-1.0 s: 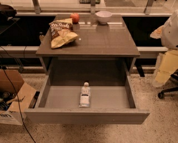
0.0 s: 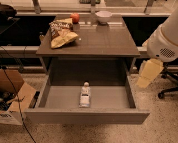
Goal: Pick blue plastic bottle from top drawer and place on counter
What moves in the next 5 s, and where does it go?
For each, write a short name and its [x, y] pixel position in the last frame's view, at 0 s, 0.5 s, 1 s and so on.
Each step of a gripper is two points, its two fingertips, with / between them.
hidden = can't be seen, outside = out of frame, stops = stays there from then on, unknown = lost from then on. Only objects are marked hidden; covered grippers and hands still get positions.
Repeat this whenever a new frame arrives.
clear plastic bottle with blue and white label: [85, 96] [85, 96] [85, 96] [85, 96] [85, 96] [85, 96] [85, 96] [85, 96] [85, 96] [87, 95] [90, 92]
robot gripper with yellow fingers: [139, 89]/[143, 45] [123, 94]/[134, 56] [115, 95]/[128, 63] [108, 94]/[124, 66] [95, 92]/[115, 71] [82, 90]/[103, 75] [72, 91]/[94, 79] [73, 95]/[95, 88] [74, 100]/[96, 96] [80, 99]/[93, 96] [84, 94]/[93, 90]

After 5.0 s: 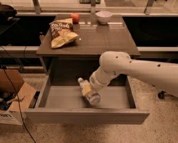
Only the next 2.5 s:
clear plastic bottle with blue and white label: [90, 92] [100, 84] [109, 70] [113, 54] [106, 44] [101, 39]
robot gripper with yellow fingers: [84, 94]/[93, 90] [95, 88]/[103, 81] [104, 75]/[112, 67] [109, 59]/[116, 51] [103, 49]/[109, 41] [98, 44]/[104, 37]

